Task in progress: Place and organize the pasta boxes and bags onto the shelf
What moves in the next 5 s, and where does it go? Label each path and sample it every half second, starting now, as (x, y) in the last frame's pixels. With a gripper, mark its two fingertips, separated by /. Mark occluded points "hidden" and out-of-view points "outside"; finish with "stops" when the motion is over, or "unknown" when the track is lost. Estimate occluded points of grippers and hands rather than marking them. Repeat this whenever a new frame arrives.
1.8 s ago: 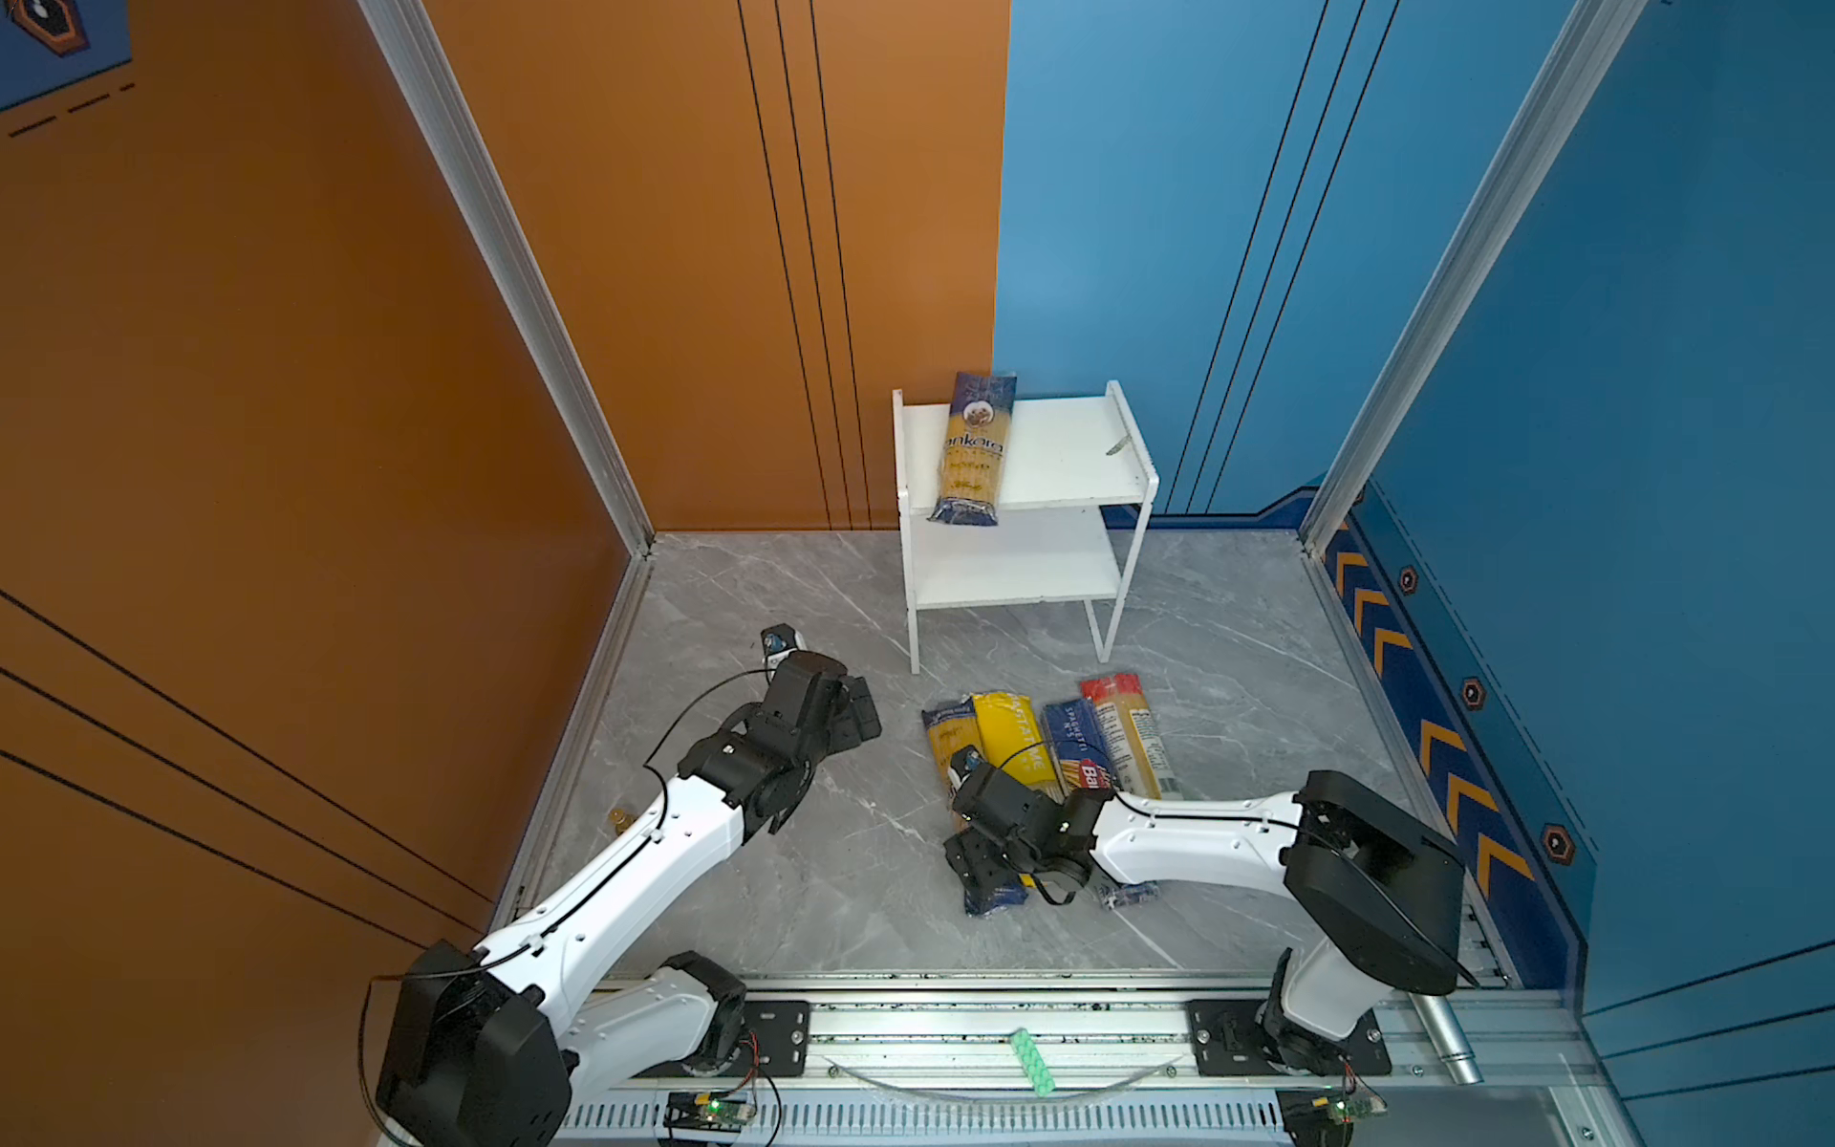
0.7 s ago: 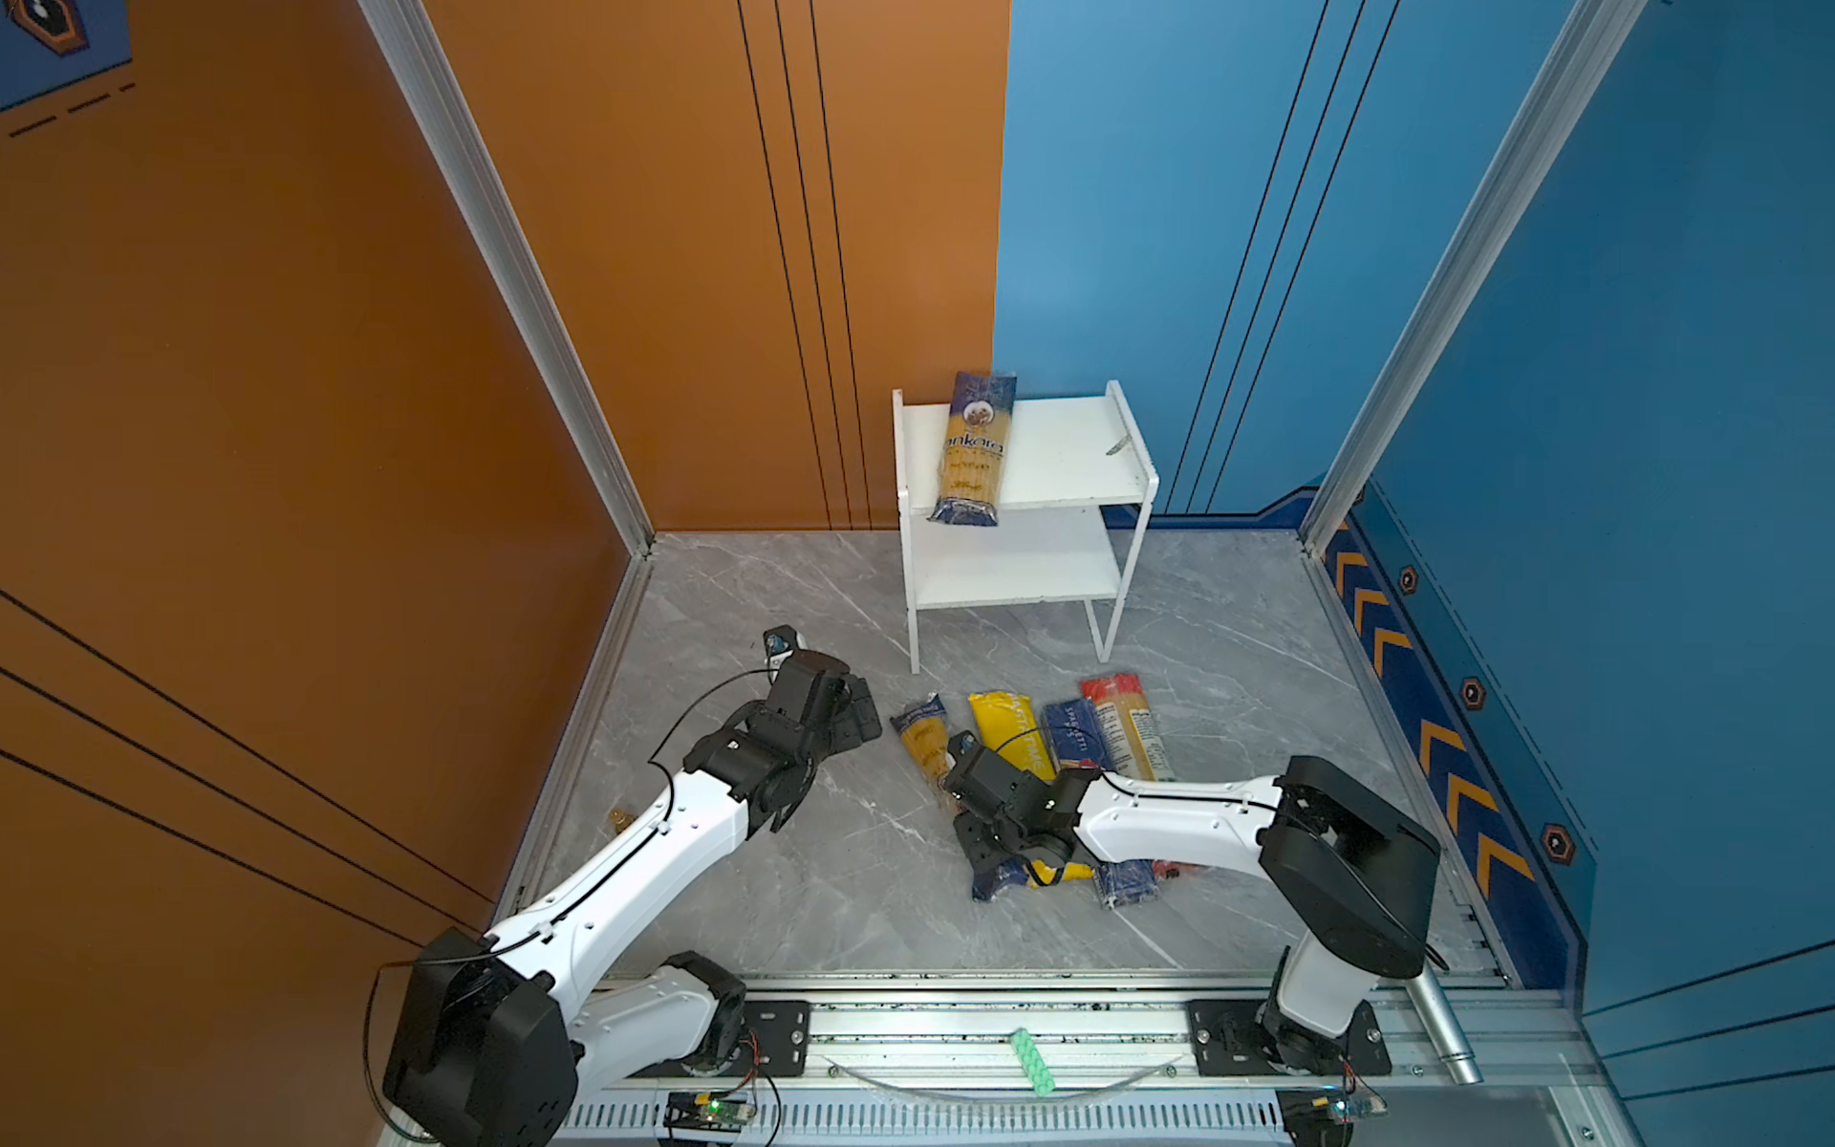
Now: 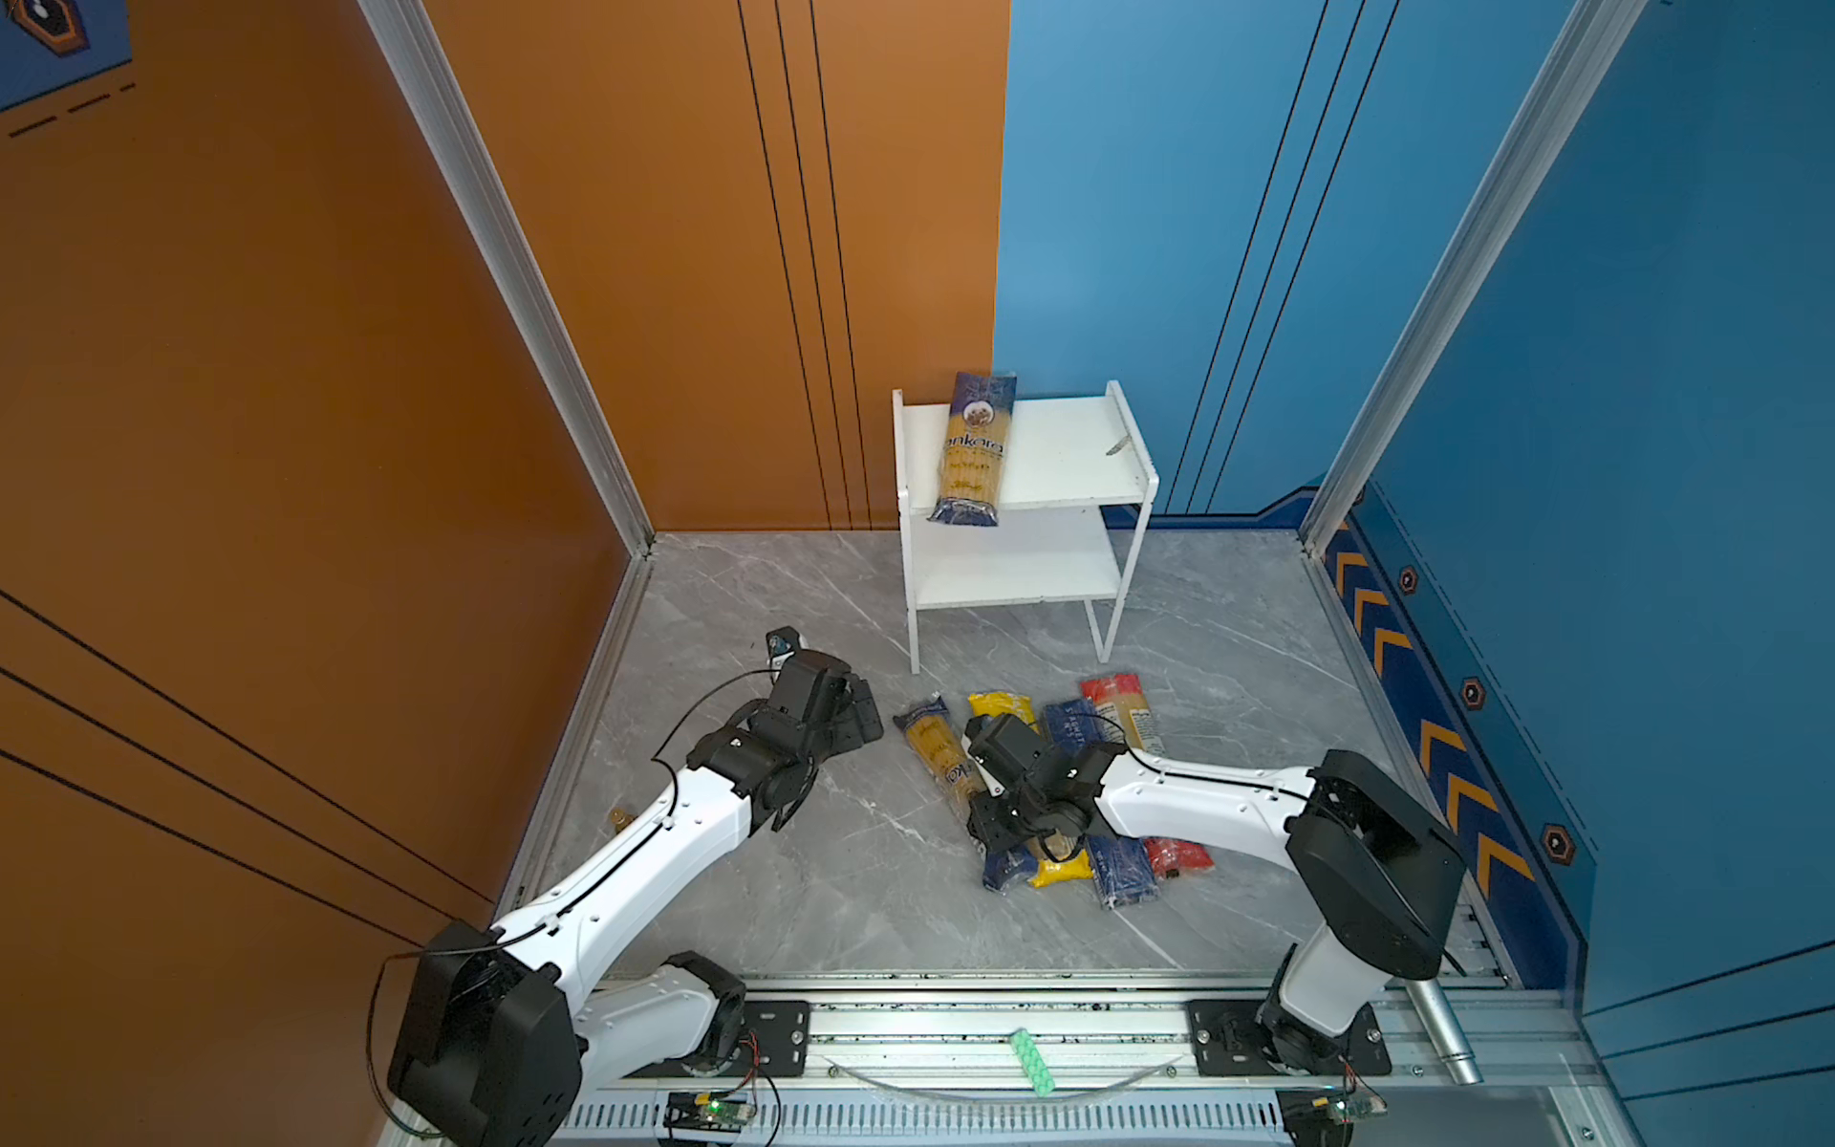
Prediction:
blue and gold pasta bag: (963, 794) (982, 773) (1009, 743) (1070, 680) (1124, 608) (1127, 549) (1100, 500) (1072, 450) (1057, 443) (1047, 430) (1047, 422)
robot's right gripper: (974, 826)/(994, 818) (989, 806)/(1008, 800) (1014, 774)/(1034, 769) (1077, 716)/(1098, 711) (1138, 674)/(1161, 671) (1111, 565)/(1135, 564) (1088, 527)/(1112, 530) (1064, 488)/(1086, 493) (1047, 478)/(1068, 481) (1037, 472)/(1058, 476) (1035, 467)/(1056, 471)

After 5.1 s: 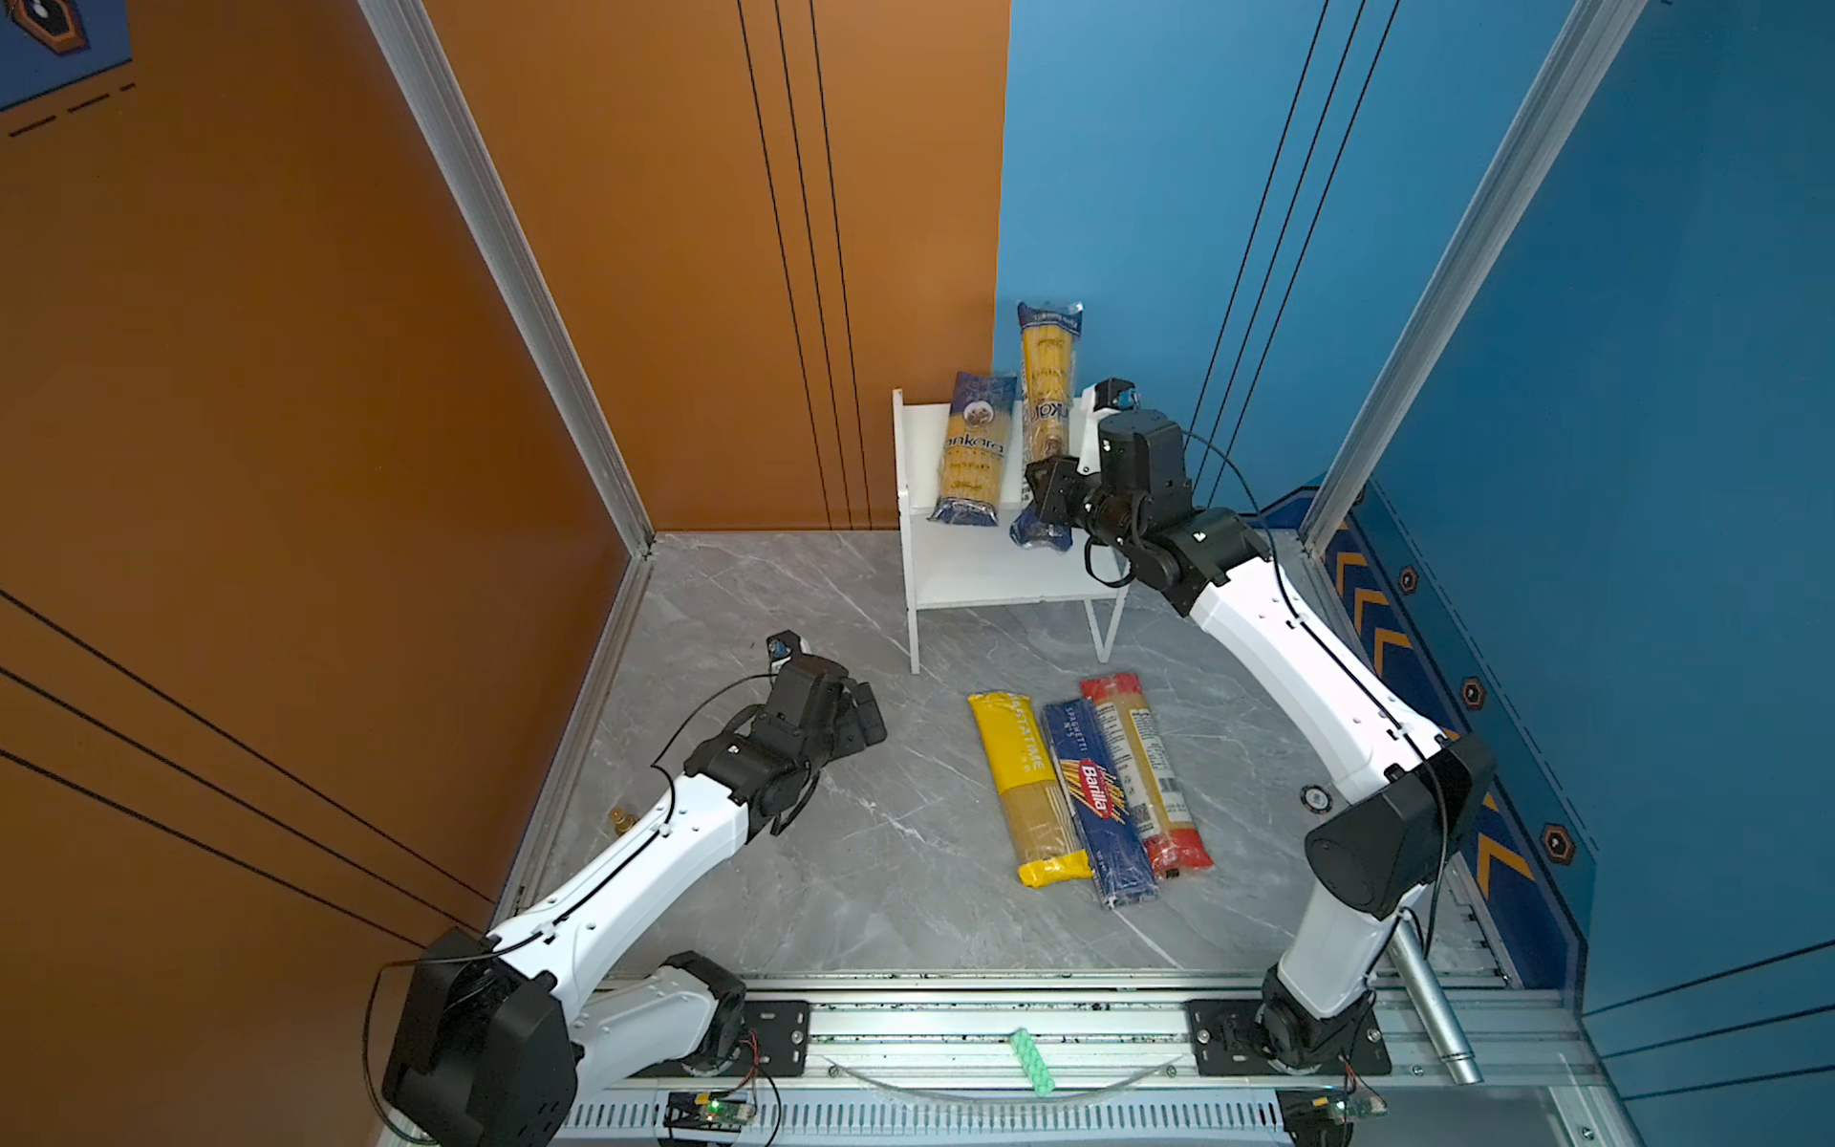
blue and gold pasta bag: (1047, 422) (1041, 444) stops
robot's left gripper: (803, 726)/(873, 703) (803, 726)/(873, 703) (803, 726)/(873, 703) (804, 727)/(873, 704) (804, 727)/(873, 704) (804, 727)/(873, 705) (808, 730)/(877, 708) (825, 728)/(895, 710) (846, 726)/(916, 711) (858, 733)/(929, 721) (859, 732)/(929, 720)
robot's right gripper: (1036, 468)/(1056, 471) (1036, 465)/(1063, 471) (1040, 447)/(1066, 453) (1047, 443)/(1074, 450) (1053, 443)/(1082, 451) (1063, 453)/(1095, 459) (1120, 549)/(1159, 550) (1126, 706)/(1164, 703) (1100, 791)/(1138, 787) (1084, 821)/(1125, 813) (1052, 835)/(1099, 825)

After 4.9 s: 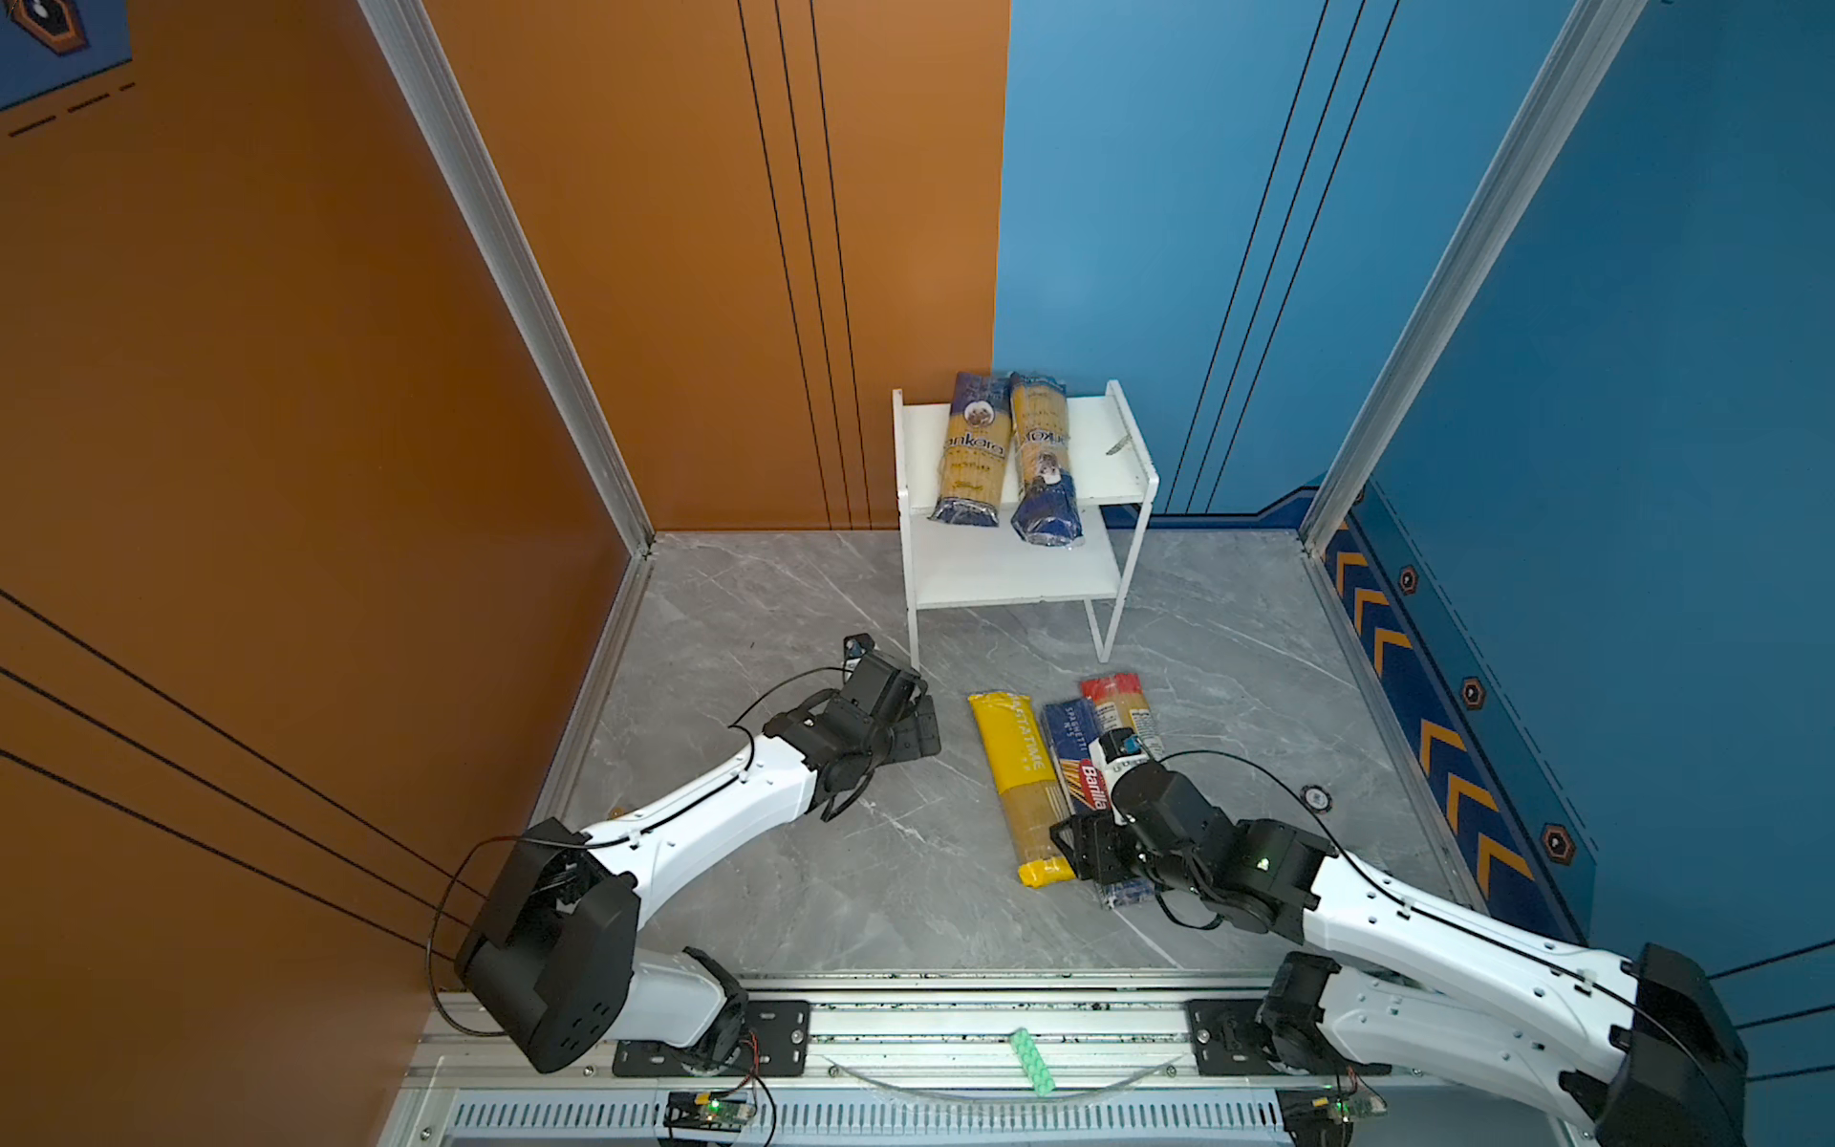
robot's right gripper: (1055, 833)/(1103, 823) (1034, 845)/(1088, 833) (1019, 842)/(1075, 830) (1011, 839)/(1067, 826) (991, 827)/(1045, 813) (990, 823)/(1045, 807) (990, 824)/(1051, 806) (984, 820)/(1039, 803) (990, 817)/(1031, 805) stops

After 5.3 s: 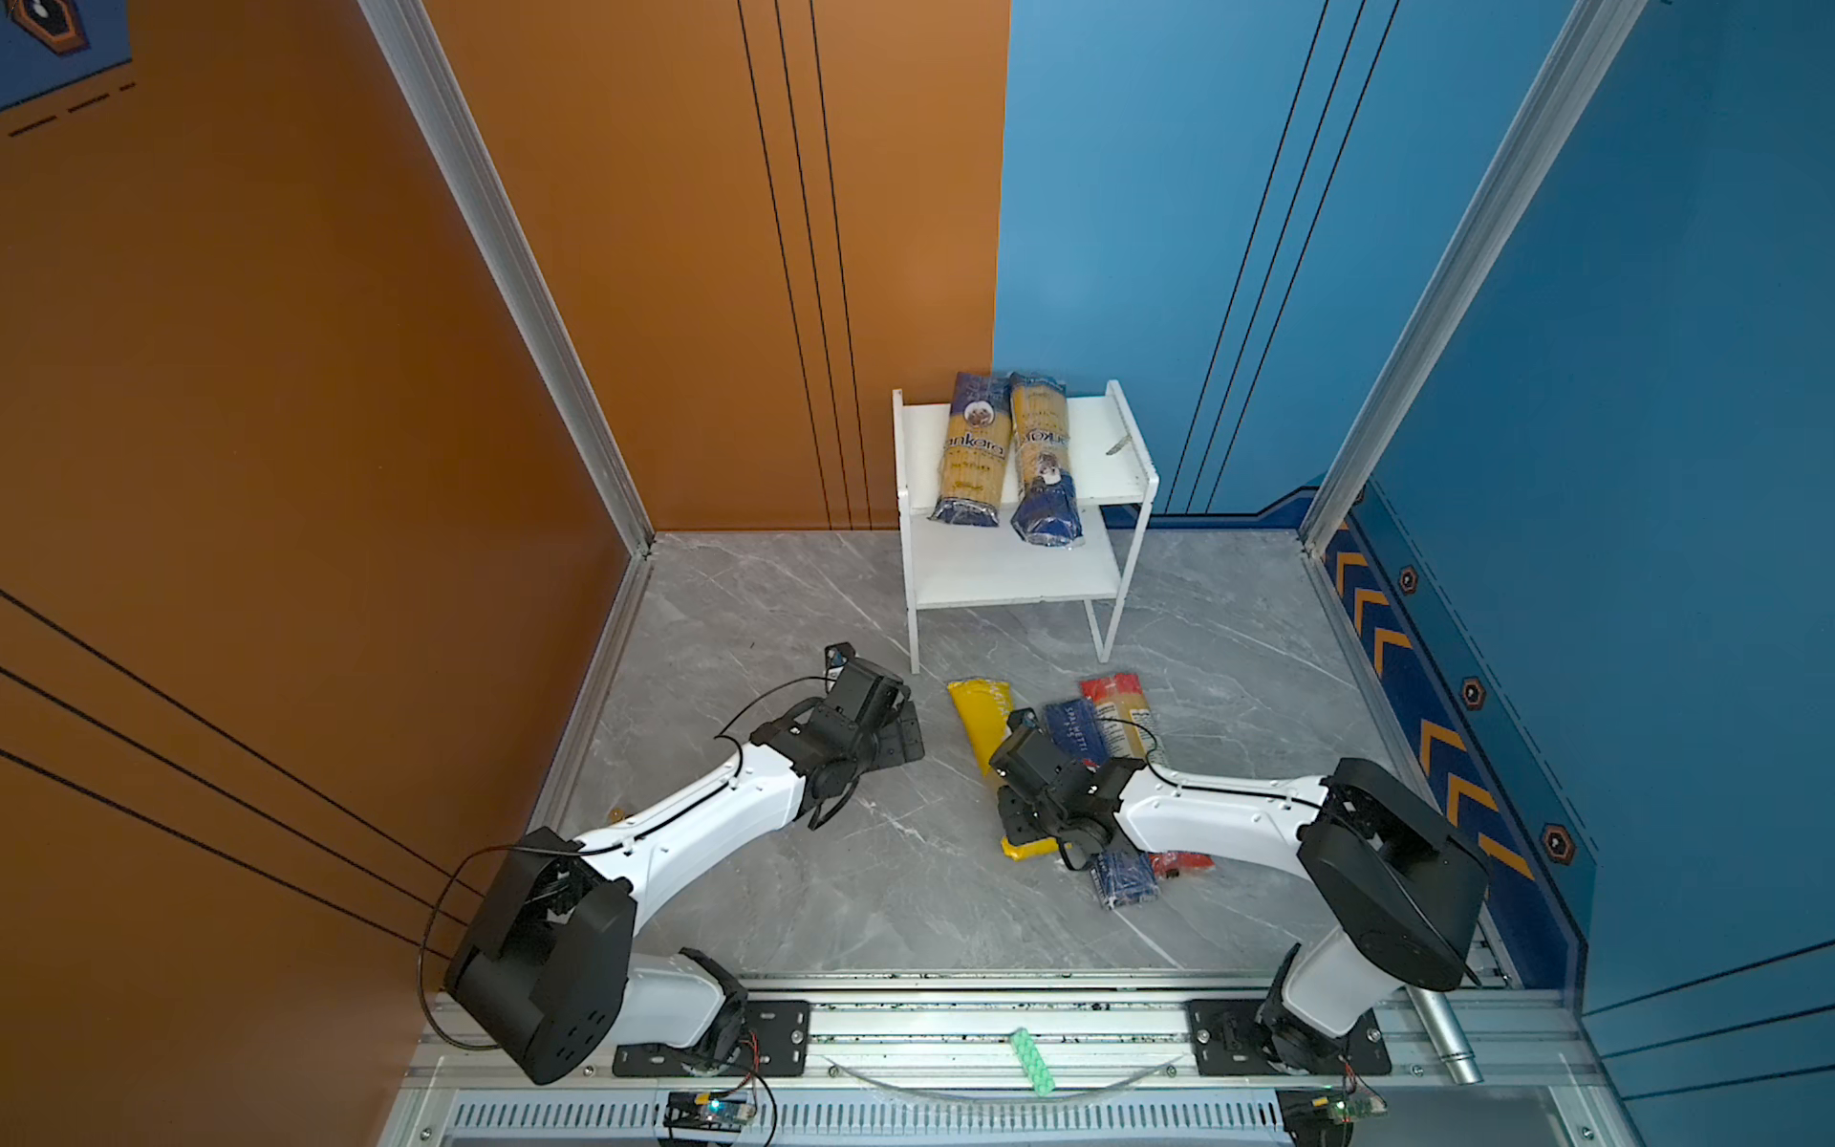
yellow pasta bag: (1006, 766) (1007, 766) (1009, 766) (1024, 763) (1059, 736) (1137, 709) (1232, 653) (1239, 584) (1192, 520) (1146, 456) (1111, 436)
robot's right gripper: (1006, 809)/(1034, 802) (1009, 809)/(1035, 802) (1012, 806)/(1036, 798) (1025, 804)/(1049, 798) (1052, 775)/(1077, 772) (1125, 749)/(1152, 750) (1227, 702)/(1258, 709) (1259, 612)/(1290, 621) (1224, 524)/(1253, 531) (1143, 472)/(1170, 476) (1101, 484)/(1128, 486)

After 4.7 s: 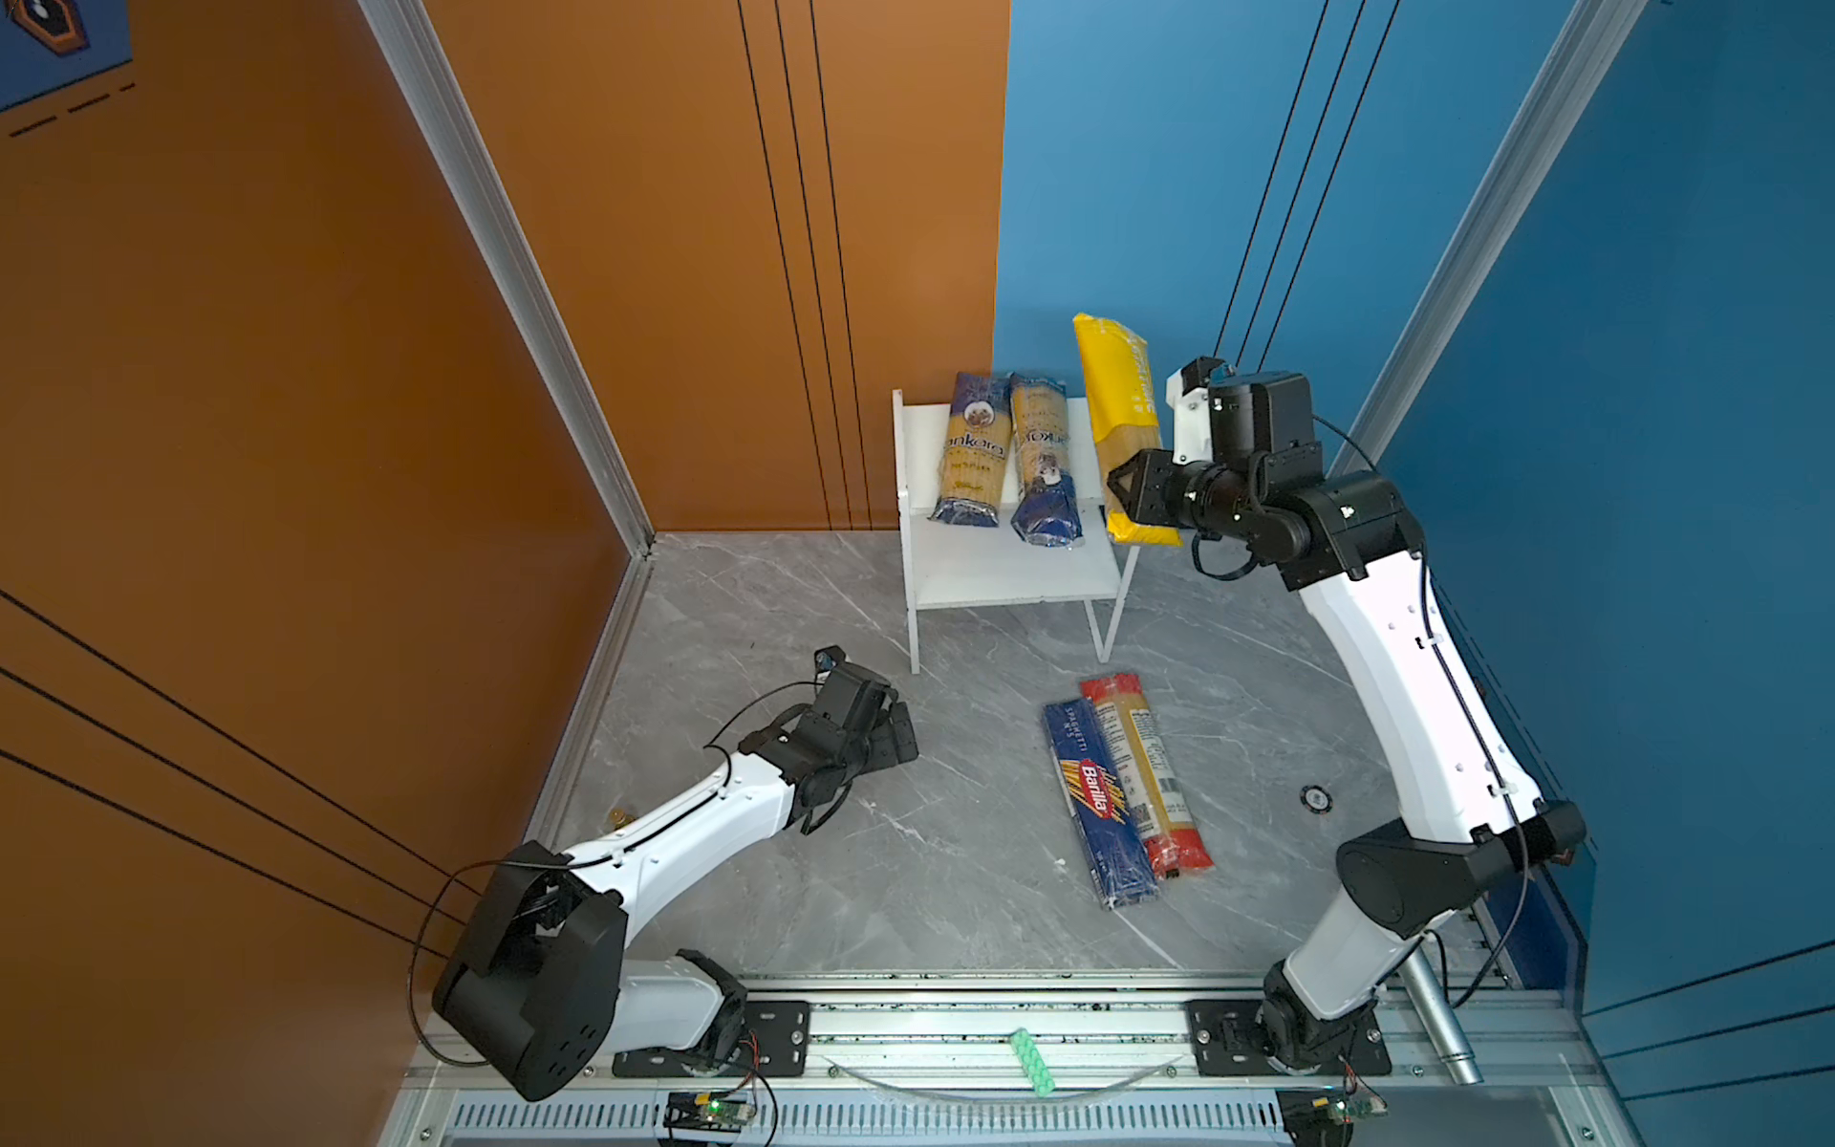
yellow pasta bag: (1127, 430) (1101, 440) stops
robot's right gripper: (1118, 476)/(1145, 479) (1092, 484)/(1119, 485) (1092, 486)/(1120, 486) (1086, 487)/(1114, 486) (1090, 481)/(1118, 480) (1091, 479)/(1119, 479) (1082, 458)/(1129, 459) (1080, 449)/(1130, 449) (1106, 417)/(1160, 417) (1071, 471)/(1118, 470) (1057, 478)/(1102, 476)

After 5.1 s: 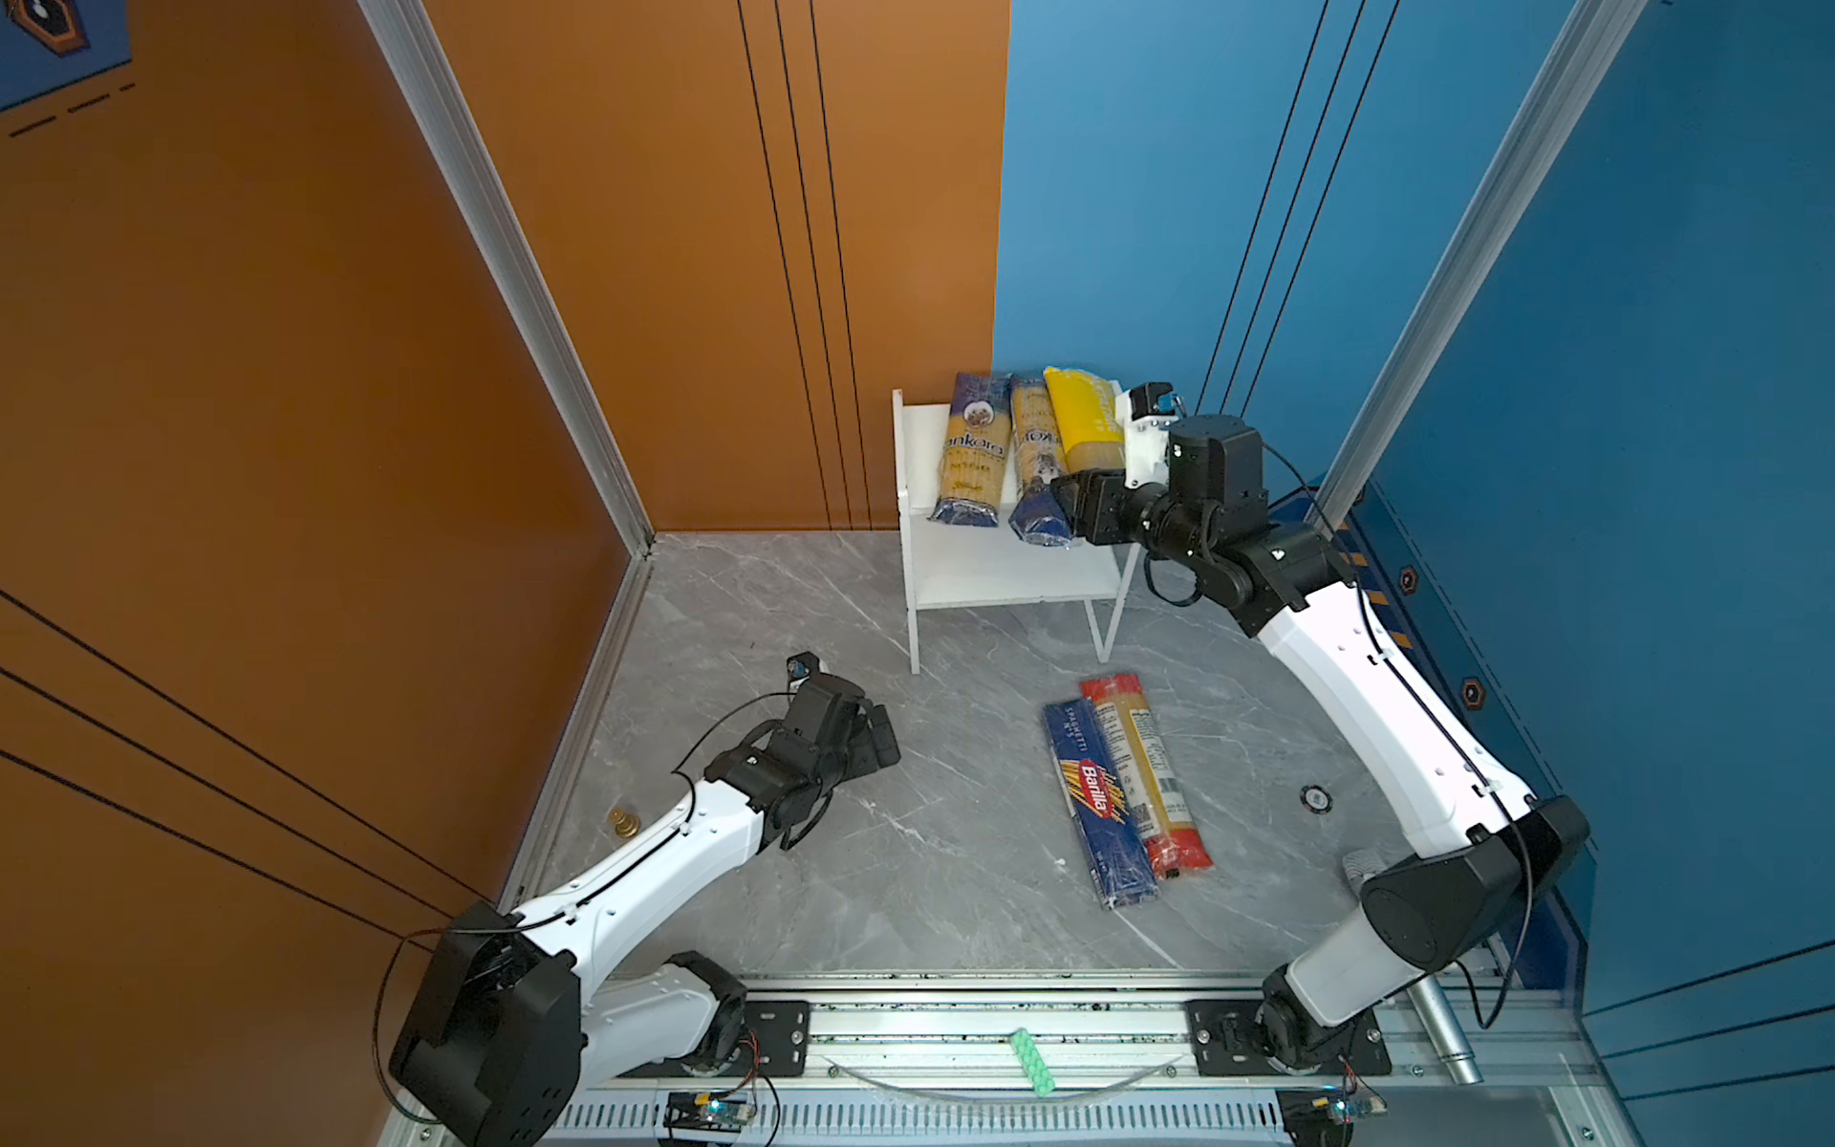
dark blue Barilla pasta pack: (1095, 800) (1095, 800) (1095, 800) (1095, 800) (1095, 800) (1095, 800) (1087, 800) (1025, 765) stops
robot's right gripper: (1057, 485)/(1102, 483) (1100, 547)/(1146, 541) (1093, 669)/(1142, 660) (1074, 784)/(1123, 772) (1069, 802)/(1120, 789) (1086, 832)/(1140, 819) (1066, 851)/(1119, 835) (1001, 798)/(1050, 782) (993, 794)/(1050, 774) (1023, 825)/(1081, 806) (993, 819)/(1049, 802)

